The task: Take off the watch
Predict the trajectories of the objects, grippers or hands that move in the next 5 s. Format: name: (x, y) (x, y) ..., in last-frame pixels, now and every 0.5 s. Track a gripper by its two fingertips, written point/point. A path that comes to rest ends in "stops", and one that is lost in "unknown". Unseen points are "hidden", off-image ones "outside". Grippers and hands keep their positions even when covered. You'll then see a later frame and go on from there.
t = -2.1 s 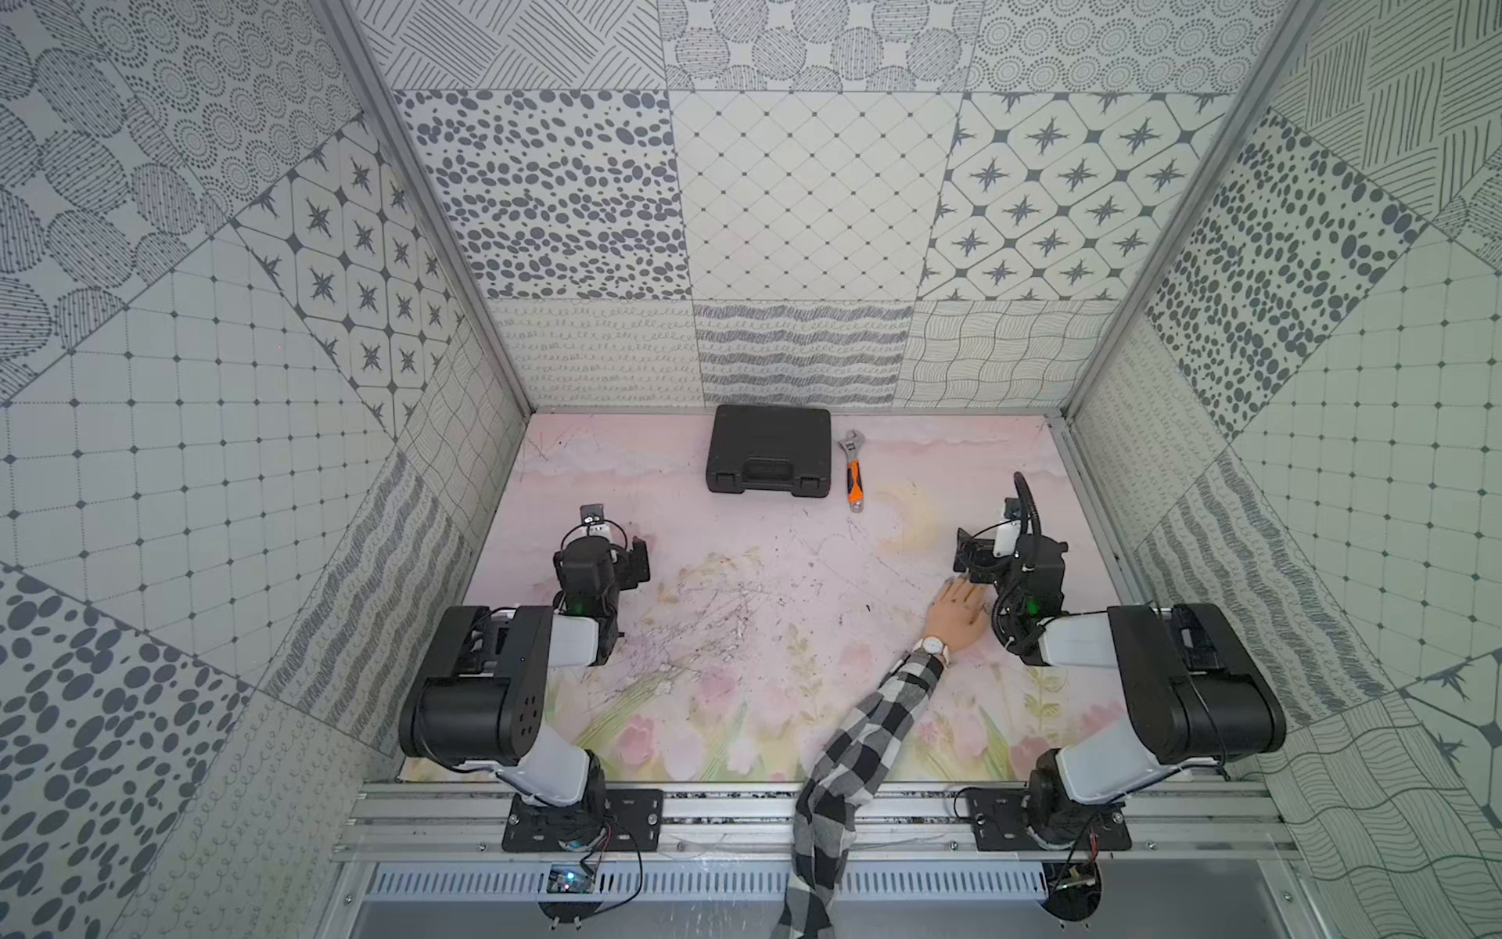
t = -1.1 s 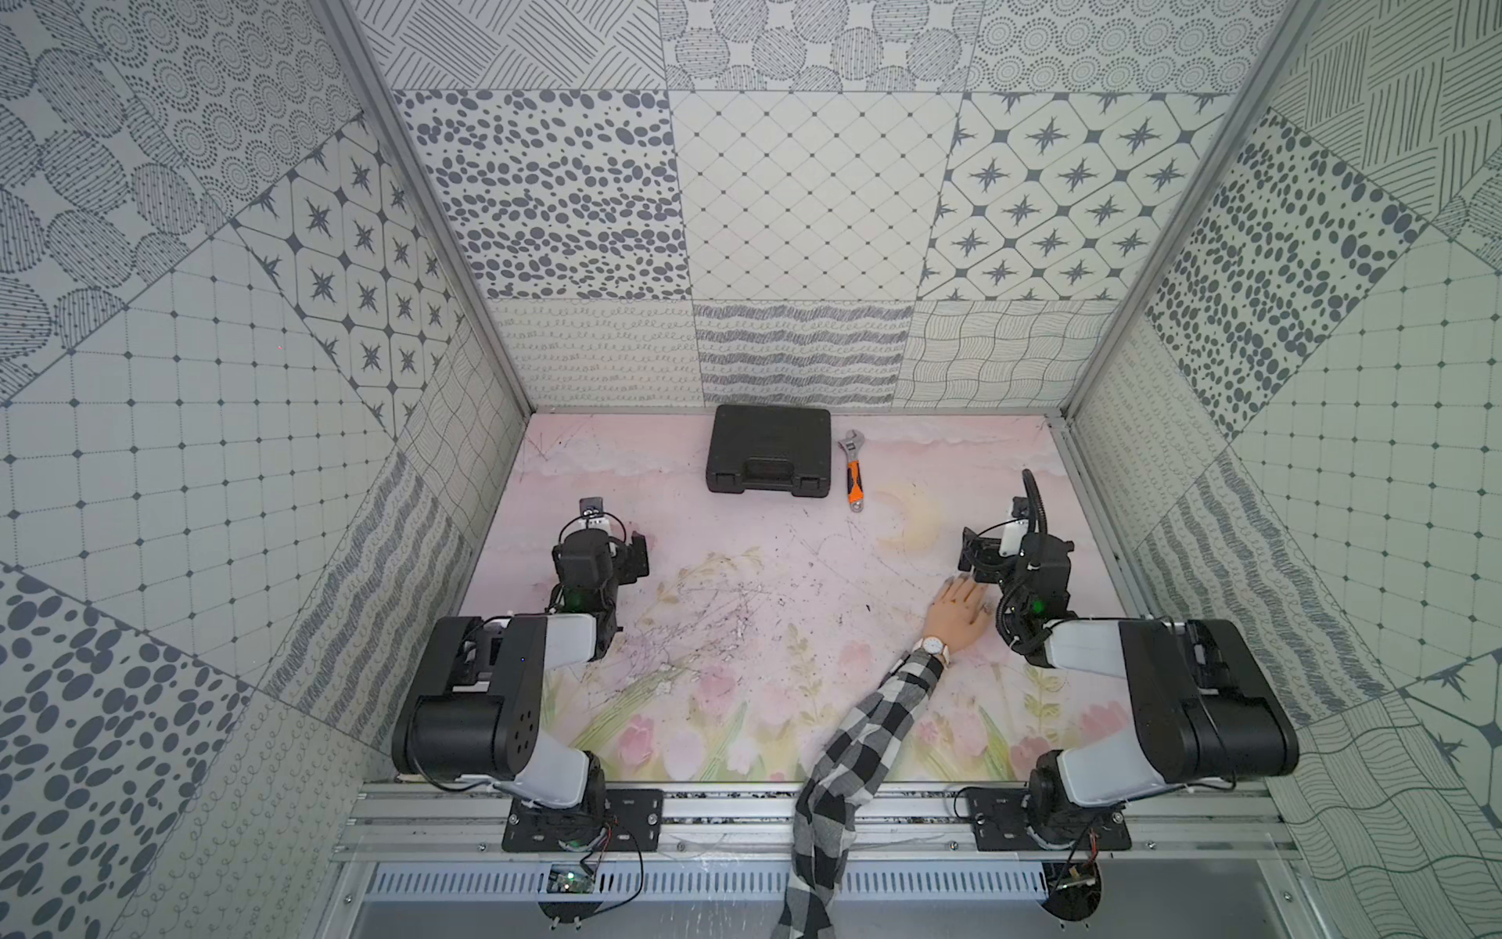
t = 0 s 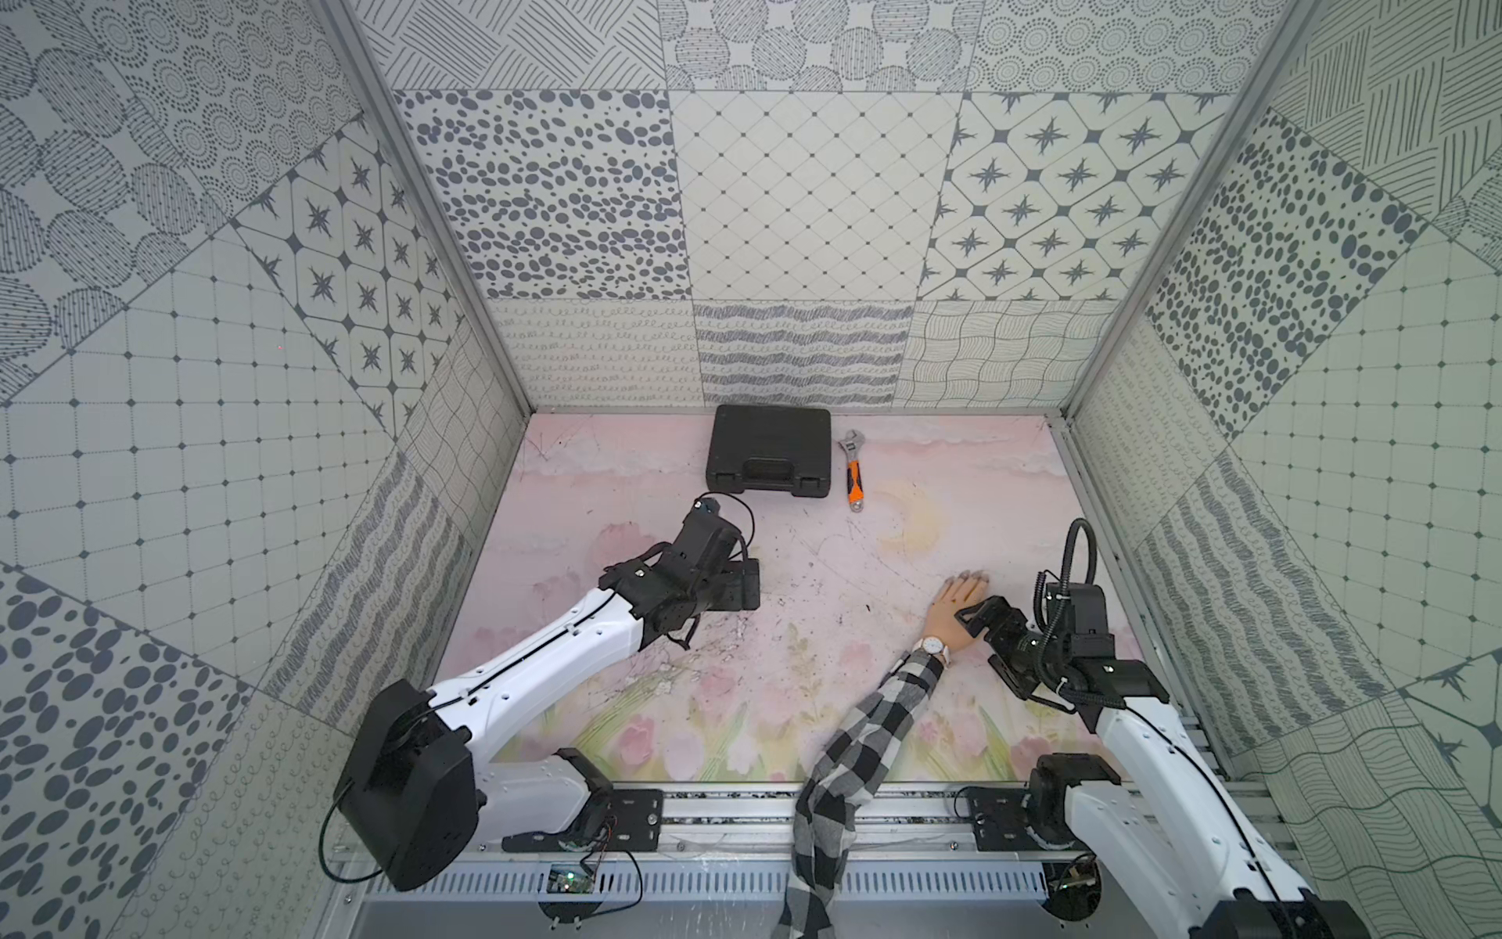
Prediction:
mannequin arm with plaid sleeve: (871, 737) (871, 737) (868, 735) (860, 730) (851, 720) (859, 716) (839, 717) (828, 721) (816, 724) stops
white wristwatch: (932, 646) (932, 646) (927, 643) (914, 635) (891, 617) (881, 605) (845, 604) (827, 604) (809, 605) stops
robot's left gripper: (698, 576)/(755, 576) (729, 584)/(785, 588) (732, 584)/(788, 589) (730, 584)/(785, 587) (697, 578)/(758, 576) (664, 592)/(724, 581) (650, 598)/(708, 578) (642, 606)/(700, 583) (648, 600)/(706, 578) (684, 604)/(740, 586) (731, 602)/(780, 585)
robot's right gripper: (957, 615)/(988, 658) (946, 611)/(972, 652) (943, 603)/(960, 630) (941, 604)/(948, 613) (900, 571)/(911, 578) (887, 559)/(901, 561) (831, 562)/(844, 560) (785, 574)/(817, 566) (773, 584)/(812, 582) (826, 589)/(860, 602) (810, 589)/(841, 600)

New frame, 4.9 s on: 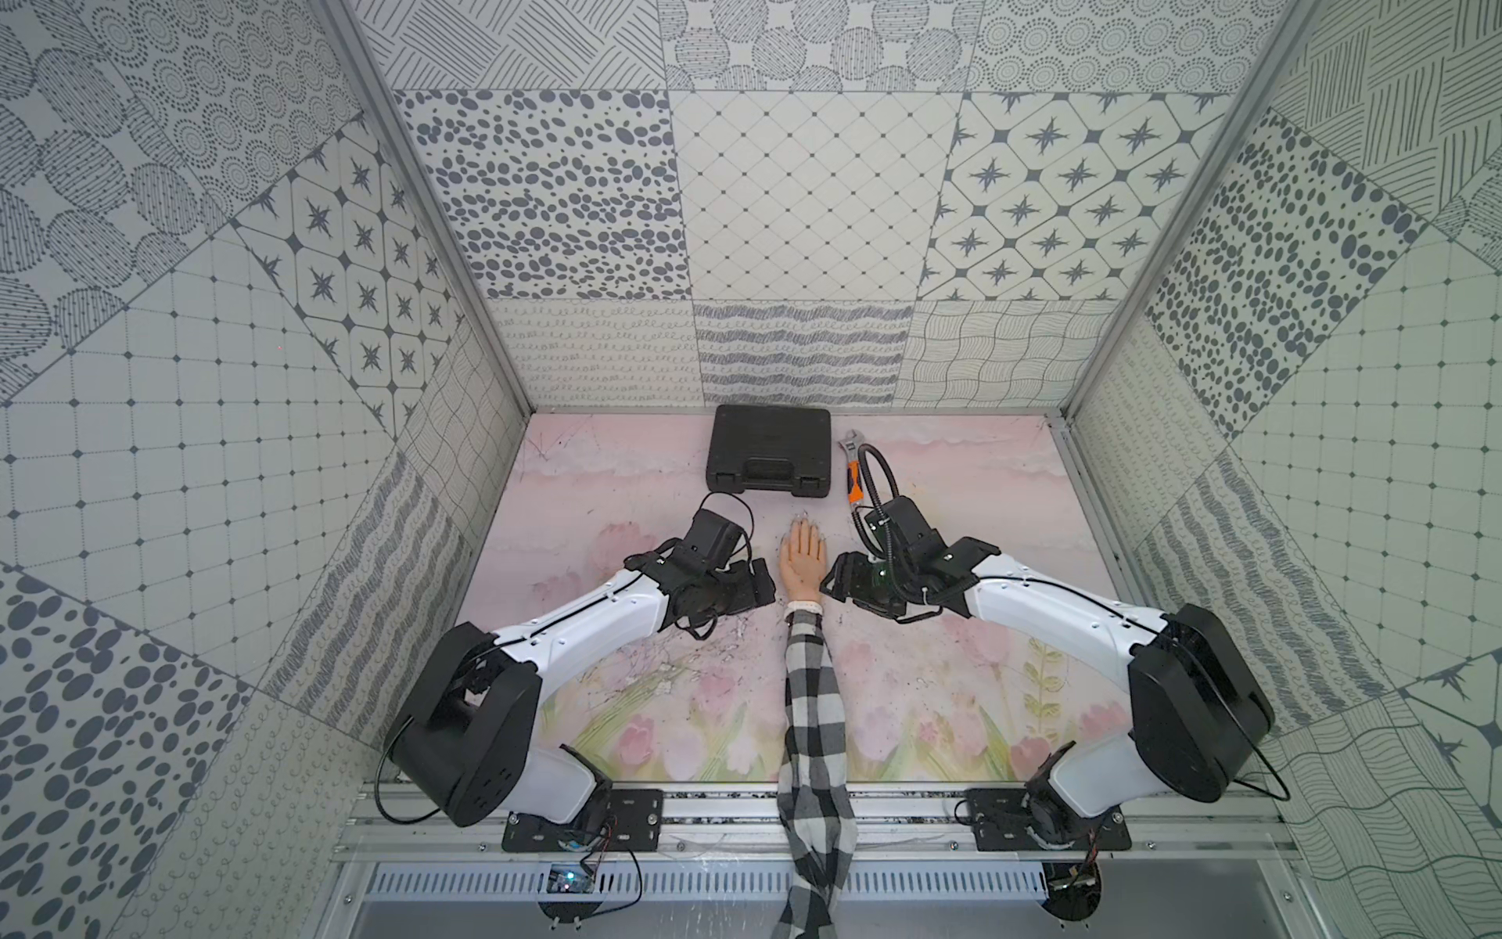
robot's right gripper: (819, 588)/(851, 600) (799, 600)/(829, 608) (799, 601)/(827, 608) (798, 602)/(823, 608) (796, 602)/(818, 607) (803, 600)/(813, 604) (809, 597)/(831, 607) (801, 593)/(826, 599) (797, 600)/(819, 604) (797, 602)/(806, 603) (803, 597)/(827, 606)

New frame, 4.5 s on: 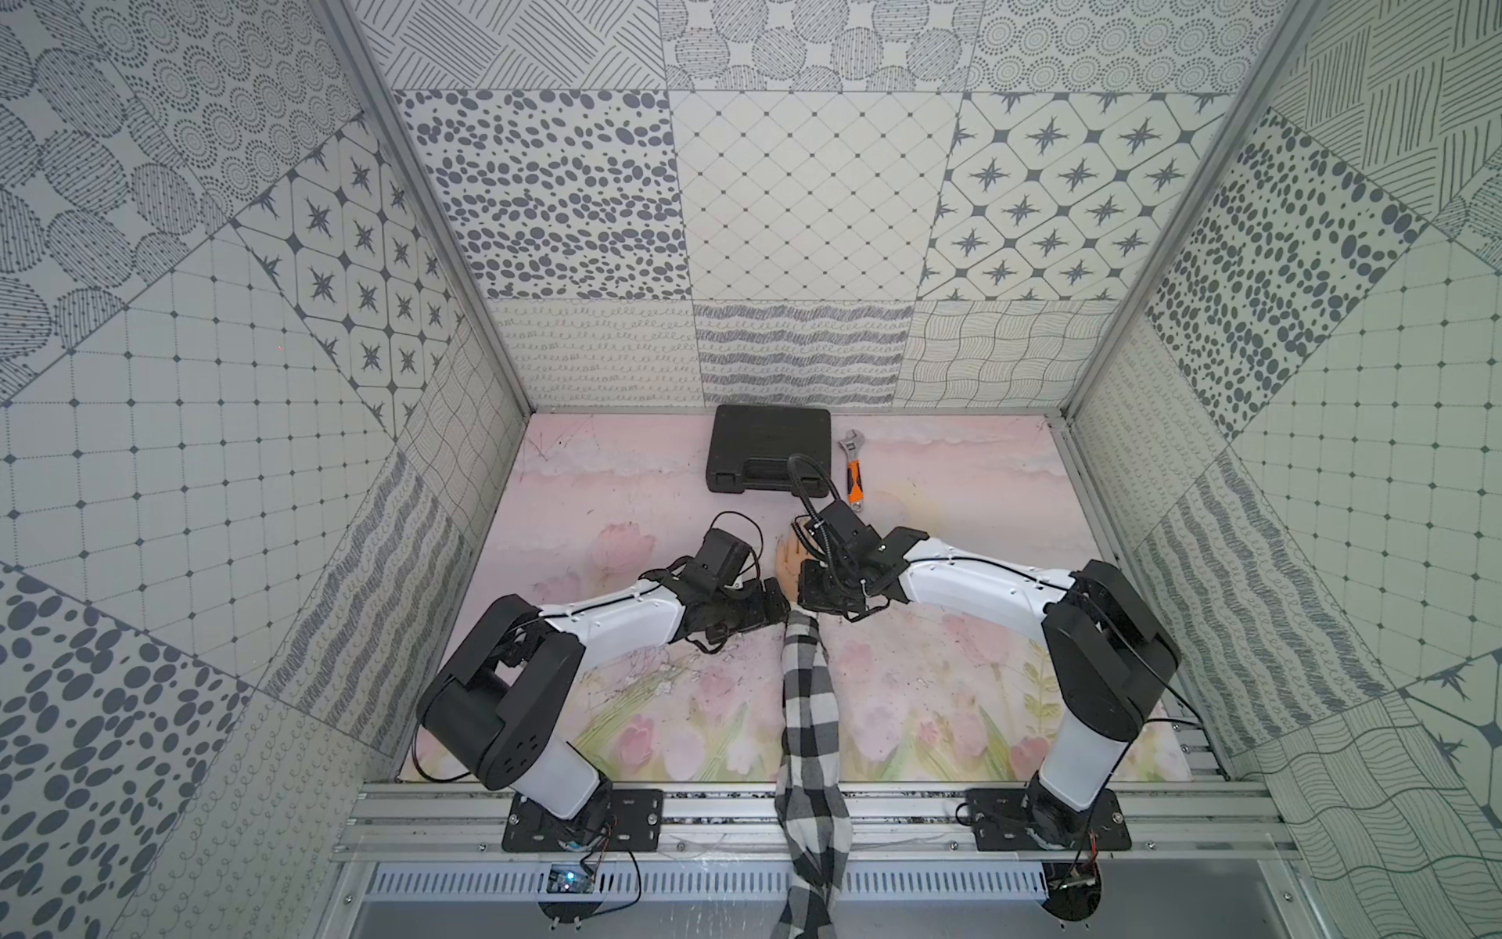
robot's right gripper: (797, 602)/(806, 603) (803, 597)/(827, 606) (797, 606)/(825, 614) (793, 603)/(818, 610) (797, 603)/(810, 607) (806, 600)/(813, 603) (801, 593)/(822, 610) (791, 577)/(827, 583) (787, 593)/(825, 584) (786, 599)/(824, 587) (807, 594)/(841, 582)

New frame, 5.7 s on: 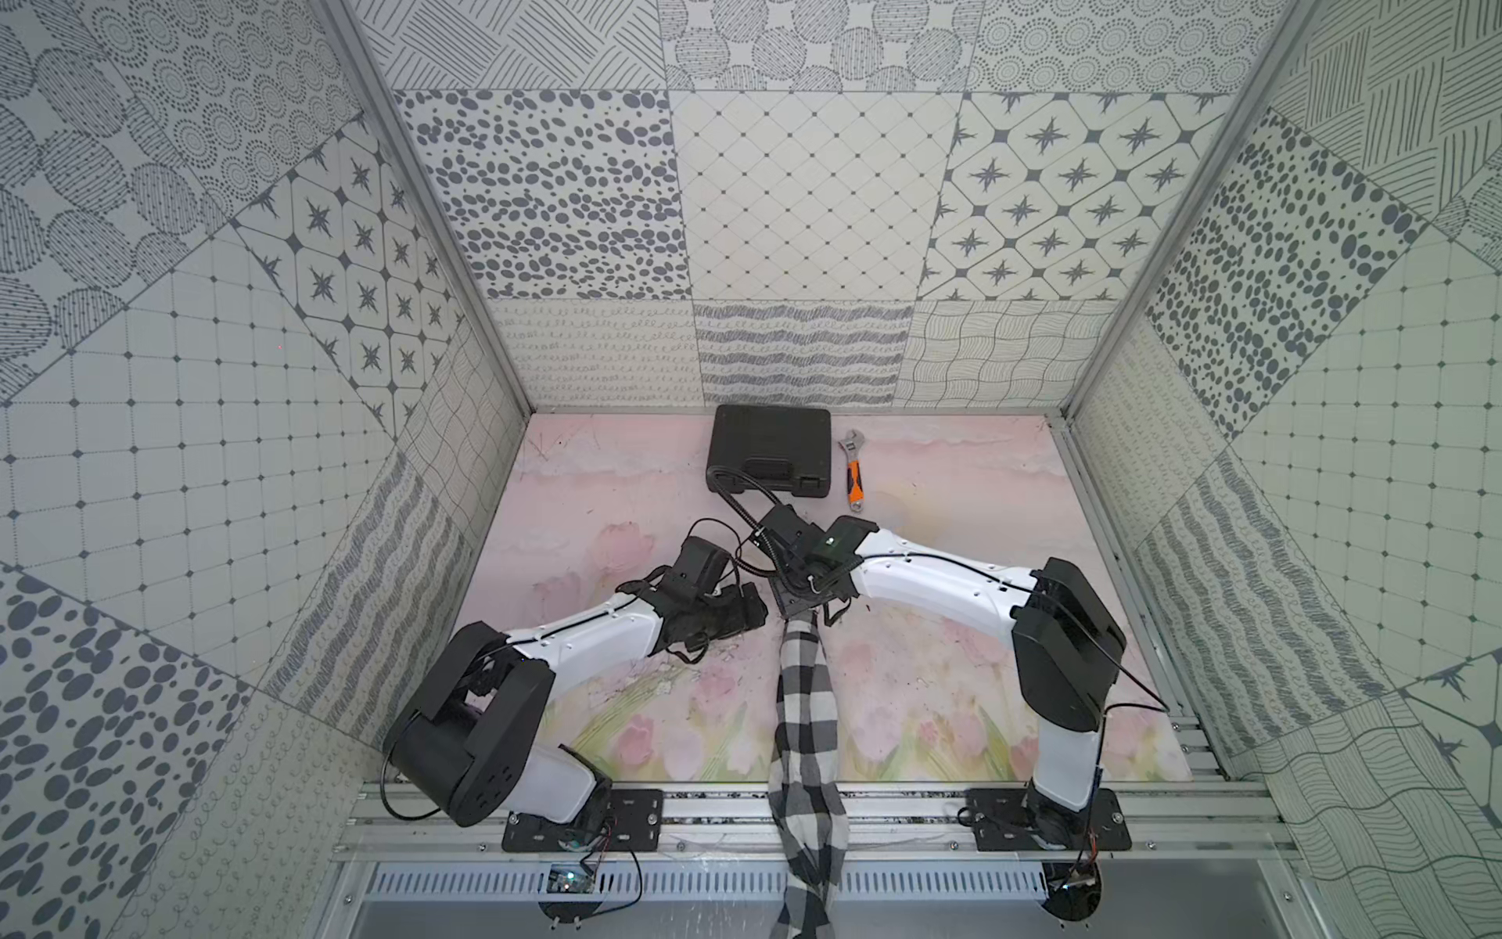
robot's left gripper: (720, 629)/(766, 611) (718, 628)/(763, 611) (718, 627)/(764, 609) (721, 619)/(767, 601) (721, 619)/(766, 601) (725, 617)/(769, 599) (747, 607)/(789, 587) (762, 615)/(803, 596) (764, 621)/(805, 603) (782, 618)/(805, 608) (795, 617)/(812, 610)
robot's right gripper: (786, 595)/(823, 580) (792, 598)/(825, 583) (812, 582)/(847, 570) (787, 599)/(823, 583) (783, 594)/(814, 578) (813, 587)/(819, 584) (809, 586)/(811, 585) (807, 585)/(809, 584) (808, 584)/(810, 583) (826, 589)/(828, 589) (841, 608)/(843, 608)

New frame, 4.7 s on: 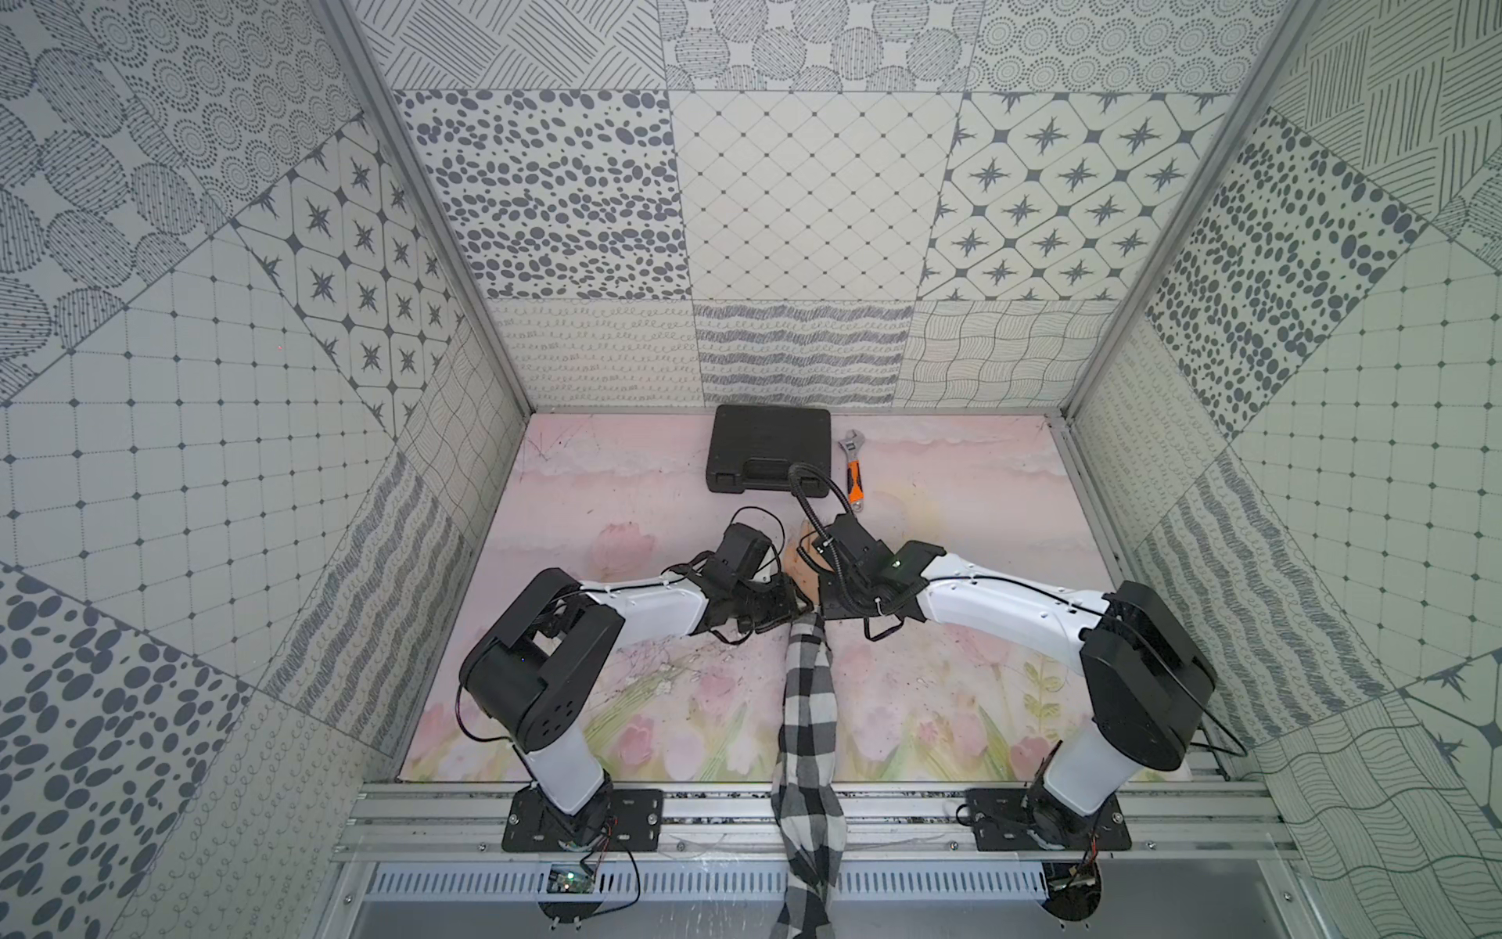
robot's right gripper: (835, 598)/(837, 598) (842, 611)/(844, 611) (843, 613)/(845, 613) (844, 609)/(865, 611) (835, 607)/(877, 617) (814, 599)/(852, 606) (828, 601)/(830, 601) (836, 606)/(838, 607) (838, 611)/(840, 611) (831, 611)/(833, 611) (826, 602)/(828, 603)

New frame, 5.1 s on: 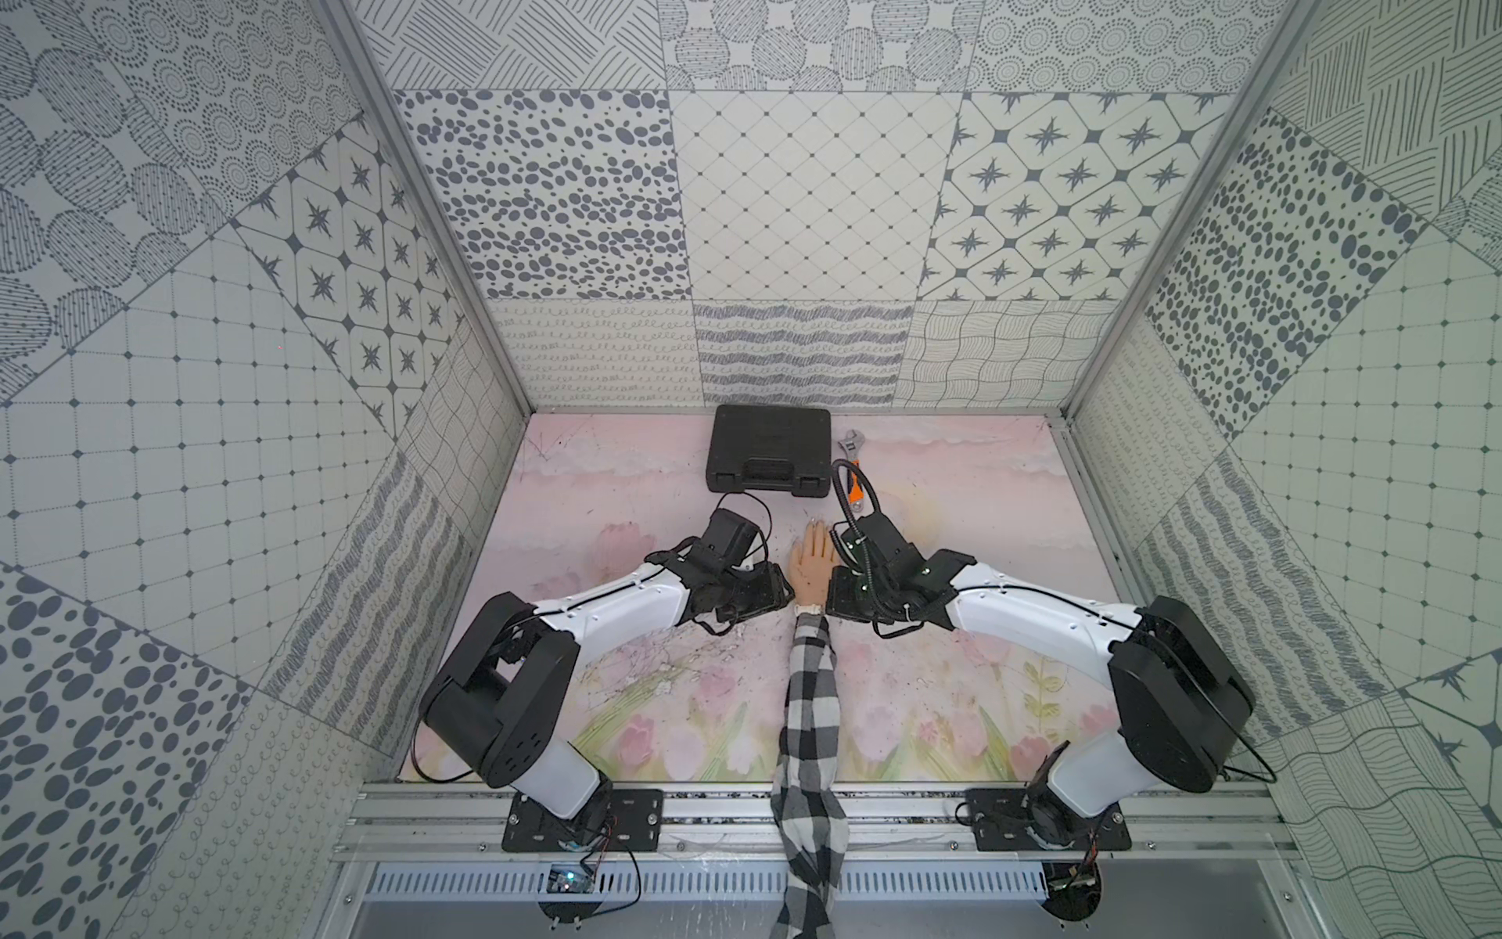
robot's left gripper: (765, 604)/(793, 595) (756, 607)/(791, 596) (773, 616)/(809, 607) (782, 618)/(808, 612) (800, 617)/(818, 613) (782, 614)/(815, 606) (759, 611)/(793, 602) (758, 610)/(791, 601) (770, 615)/(801, 608) (784, 617)/(810, 610) (788, 614)/(812, 608)

